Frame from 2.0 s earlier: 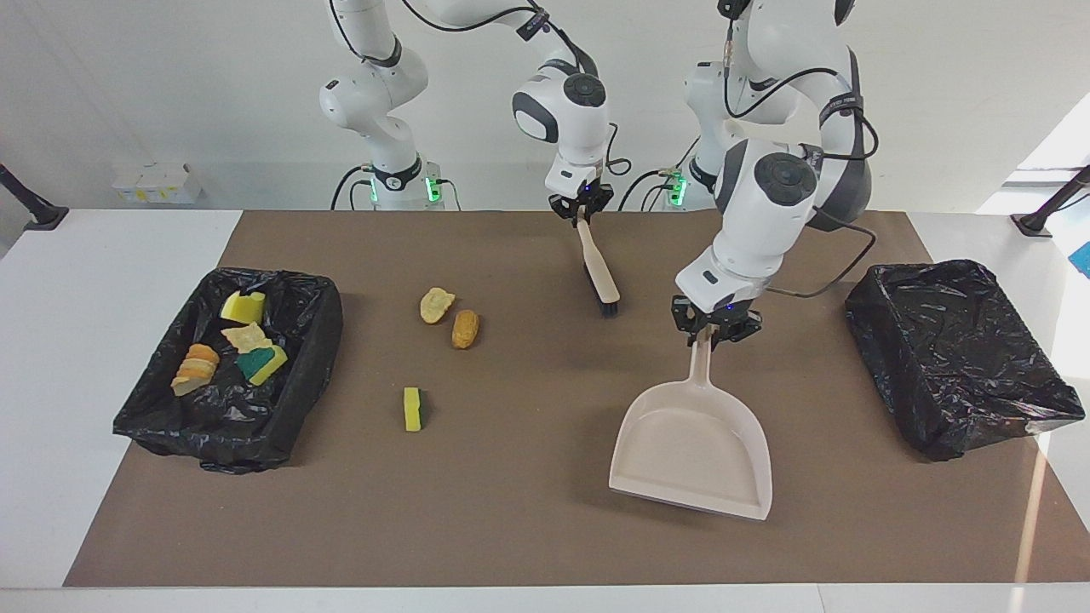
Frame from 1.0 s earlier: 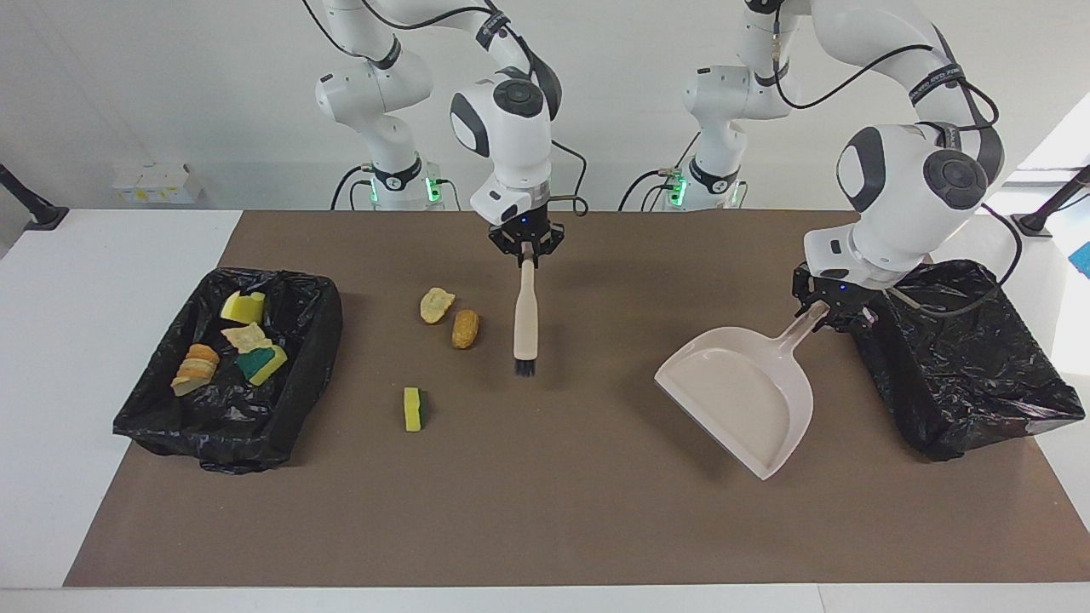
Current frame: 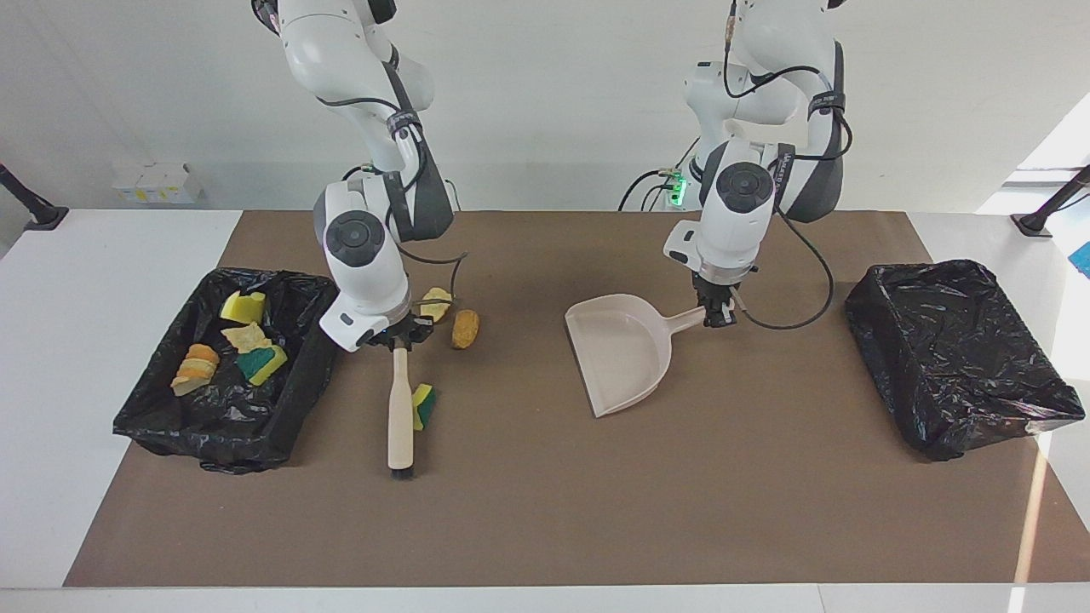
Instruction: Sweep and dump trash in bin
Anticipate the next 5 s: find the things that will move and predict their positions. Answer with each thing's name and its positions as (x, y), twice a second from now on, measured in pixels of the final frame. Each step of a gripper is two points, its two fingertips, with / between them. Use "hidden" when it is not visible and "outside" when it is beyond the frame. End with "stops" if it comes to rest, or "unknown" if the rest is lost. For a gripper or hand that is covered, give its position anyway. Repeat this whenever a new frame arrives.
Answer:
beige dustpan: (623, 351) (621, 340) (623, 342) (625, 346) (627, 350) (627, 351) (619, 347) (609, 345) (603, 342) stops
beige hand brush: (400, 409) (488, 378) (559, 333) (562, 302) (539, 283) (487, 277) (454, 266) (423, 260) (418, 262) (477, 295) (534, 291)
yellow and green sponge: (421, 405) (510, 376) (582, 334) (593, 317) (583, 317) (582, 317) (575, 313) (565, 312) (559, 309) (559, 307) (567, 305)
pale croissant piece: (436, 305) (436, 305) (436, 305) (436, 305) (436, 305) (436, 305) (436, 305) (435, 304) (442, 305) (497, 317) (522, 326)
golden brown nugget: (465, 329) (465, 329) (465, 329) (465, 329) (465, 329) (465, 329) (465, 329) (465, 329) (474, 332) (507, 346) (542, 357)
robot's left gripper: (702, 310)/(709, 323) (699, 297)/(705, 310) (697, 302)/(703, 315) (696, 311)/(703, 323) (702, 313)/(708, 325) (704, 314)/(710, 326) (693, 311)/(699, 323) (682, 308)/(688, 320) stops
robot's right gripper: (396, 348)/(410, 347) (476, 324)/(489, 322) (544, 275)/(555, 272) (549, 236)/(561, 234) (526, 226)/(538, 224) (476, 220)/(489, 220) (454, 207)/(466, 209) (432, 204)/(444, 207) (420, 212)/(431, 215) (474, 248)/(486, 249) (528, 242)/(539, 240)

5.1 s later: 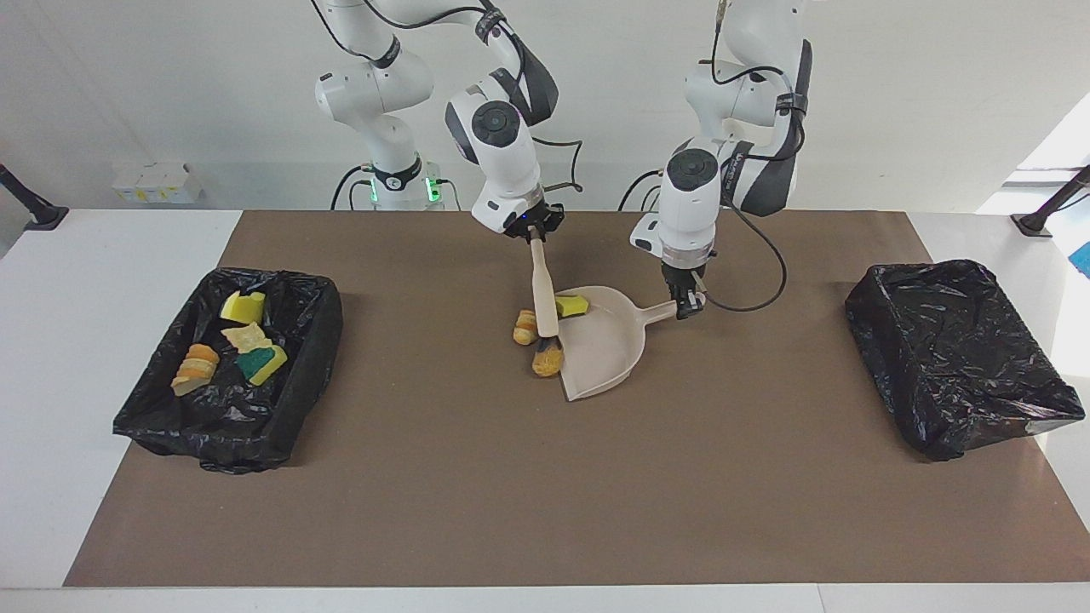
beige dustpan: (599, 339) (599, 339) (599, 339) (599, 339) (599, 339) (599, 339) (611, 349) (635, 364) (691, 361) (769, 349) (849, 323)
beige hand brush: (543, 289) (540, 286) (484, 302) (507, 310) (554, 301) (567, 293) (548, 283) (546, 277) (566, 261) (595, 239) (593, 240)
yellow and green sponge: (569, 305) (572, 308) (572, 308) (572, 308) (611, 315) (611, 317) (623, 326) (647, 339) (703, 335) (780, 322) (859, 300)
pale croissant piece: (526, 327) (528, 327) (528, 327) (530, 327) (571, 317) (586, 315) (594, 325) (616, 338) (669, 334) (743, 321) (820, 297)
golden brown nugget: (548, 359) (540, 356) (542, 356) (542, 356) (605, 337) (606, 339) (619, 350) (643, 363) (700, 361) (778, 351) (858, 327)
robot's left gripper: (676, 306)/(682, 318) (675, 306)/(681, 318) (675, 306)/(681, 318) (675, 305)/(681, 317) (676, 305)/(681, 317) (676, 305)/(681, 317) (682, 311)/(688, 323) (729, 327)/(737, 340) (806, 319)/(815, 333) (908, 305)/(919, 319) (988, 274)/(999, 287)
robot's right gripper: (531, 241)/(542, 239) (520, 237)/(531, 233) (461, 254)/(473, 251) (482, 267)/(493, 263) (528, 260)/(539, 256) (543, 251)/(553, 247) (525, 239)/(537, 235) (534, 228)/(546, 225) (569, 204)/(581, 202) (588, 193)/(598, 193) (579, 198)/(589, 198)

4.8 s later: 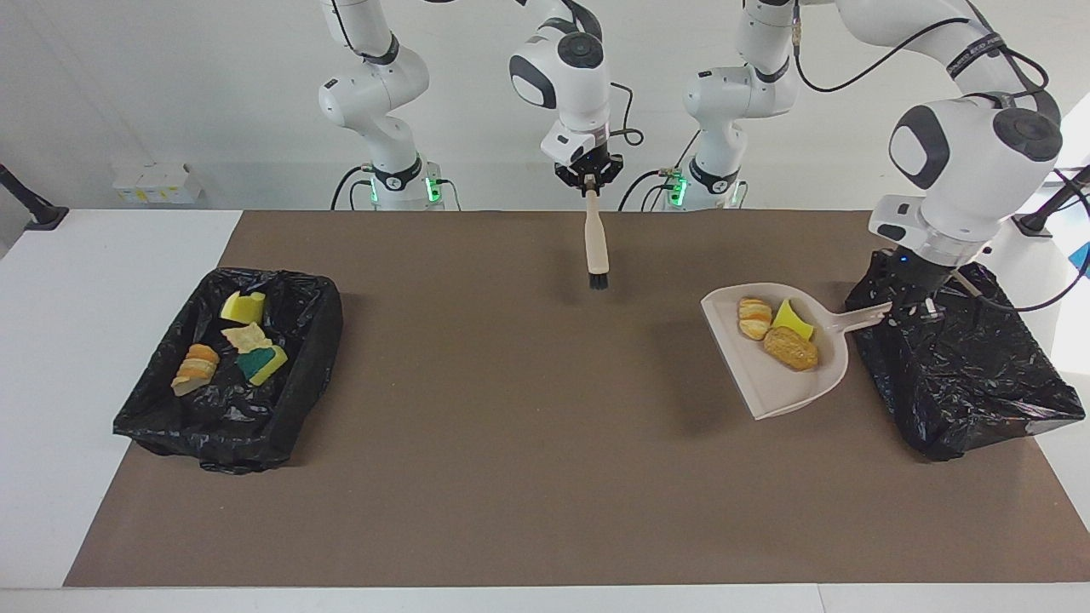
beige dustpan: (782, 347) (936, 291) (998, 315) (1018, 320) (1036, 302) (1042, 290) (971, 312) (887, 345) (856, 362) (781, 418) (720, 434)
yellow and green sponge: (792, 320) (944, 274) (1009, 289) (1025, 290) (980, 299) (961, 310) hidden (972, 312) stops
pale croissant piece: (754, 318) (904, 270) (964, 290) (979, 298) (917, 312) (915, 312) hidden hidden (916, 312) stops
golden brown nugget: (790, 349) (944, 298) (1009, 314) (1030, 317) (961, 365) (935, 368) stops
robot's left gripper: (958, 288)/(970, 302) (1035, 267)/(1046, 280) outside outside outside outside (1084, 222)/outside (982, 267)/(998, 281) (884, 303)/(902, 313) (783, 328)/(802, 334) (676, 346)/(693, 348)
robot's right gripper: (583, 197)/(593, 197) (579, 200)/(591, 199) (564, 210)/(601, 211) (515, 188)/(561, 192) (401, 187)/(453, 193) (342, 201)/(400, 212) (337, 204)/(396, 214) (329, 206)/(388, 216) (319, 216)/(380, 221) stops

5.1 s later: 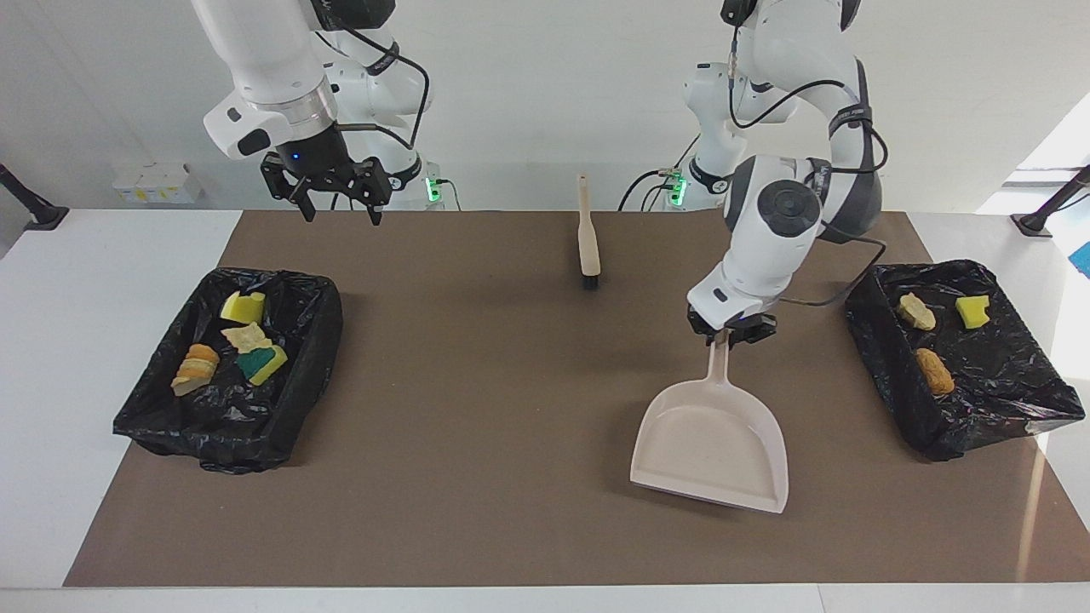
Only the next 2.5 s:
beige dustpan: (710, 436) (666, 434) (594, 423) stops
robot's left gripper: (661, 345)/(678, 347) (588, 341)/(604, 342) (600, 344)/(646, 342) (702, 354)/(753, 350) (813, 317)/(869, 320) (845, 258)/(904, 263)

